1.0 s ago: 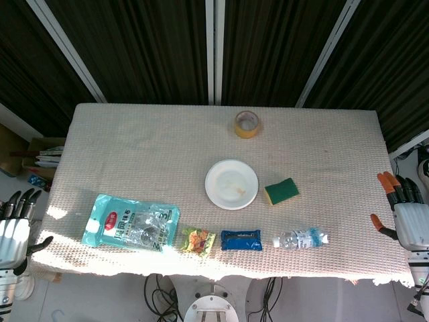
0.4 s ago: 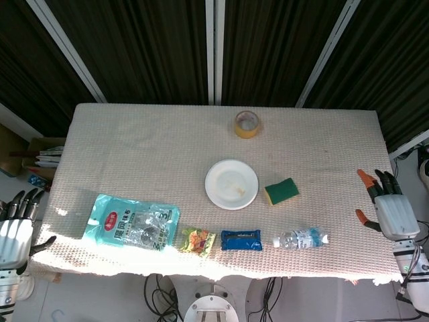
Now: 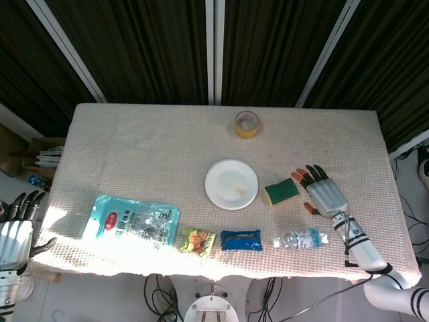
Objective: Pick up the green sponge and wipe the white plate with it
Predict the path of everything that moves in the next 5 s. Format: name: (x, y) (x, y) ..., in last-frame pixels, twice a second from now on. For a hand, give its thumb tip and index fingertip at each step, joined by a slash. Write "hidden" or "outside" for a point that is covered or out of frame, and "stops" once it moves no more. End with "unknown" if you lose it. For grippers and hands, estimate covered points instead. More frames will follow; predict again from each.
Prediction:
green and yellow sponge: (282, 192) (280, 192) (279, 192) (276, 188) (242, 184) (242, 191) (247, 187) (250, 184) (243, 190) (237, 181) (239, 176)
left robot hand: (56, 238)/(46, 193) (52, 239)/(40, 194) (53, 239)/(41, 194) (52, 240)/(40, 195) (52, 241)/(39, 196) (50, 244)/(37, 199) stops
right robot hand: (305, 203)/(292, 174) (285, 199)/(272, 178) (284, 199)/(272, 181) (281, 195)/(270, 178) (247, 191)/(234, 176) (247, 197)/(233, 182) (251, 193)/(239, 178) (254, 191)/(242, 176) (248, 196)/(235, 181) (242, 187)/(229, 172) (243, 182)/(231, 168)

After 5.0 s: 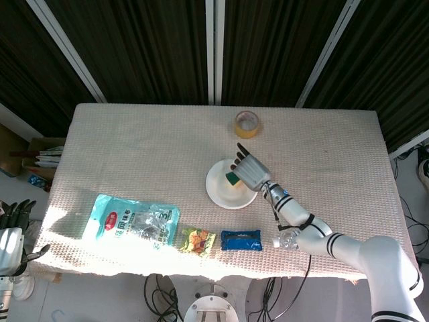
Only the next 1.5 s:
green and yellow sponge: (239, 176) (243, 186) (252, 177) (279, 186)
left robot hand: (50, 245)/(36, 201) (50, 244)/(37, 200) (50, 244)/(36, 199) (58, 239)/(47, 195)
right robot hand: (243, 182)/(231, 168) (248, 192)/(235, 177) (256, 183)/(245, 169) (284, 192)/(273, 178)

